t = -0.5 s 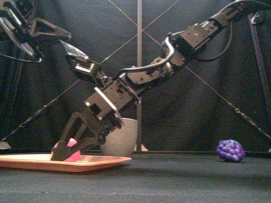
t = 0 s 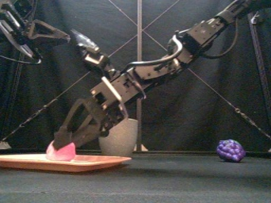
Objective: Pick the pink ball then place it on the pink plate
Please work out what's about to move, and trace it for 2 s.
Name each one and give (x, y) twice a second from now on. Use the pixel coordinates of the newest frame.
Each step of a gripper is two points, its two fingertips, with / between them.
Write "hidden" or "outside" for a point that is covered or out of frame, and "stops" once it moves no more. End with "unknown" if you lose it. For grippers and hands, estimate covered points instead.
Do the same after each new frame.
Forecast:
left gripper: (69, 37)/(68, 42) (69, 39)/(67, 43) (68, 41)/(67, 44) (67, 44)/(66, 48) (66, 47)/(64, 51)
right gripper: (55, 148)/(68, 147) (121, 110)/(124, 116) (179, 77)/(174, 89) (203, 68)/(196, 81) (227, 59)/(217, 72)

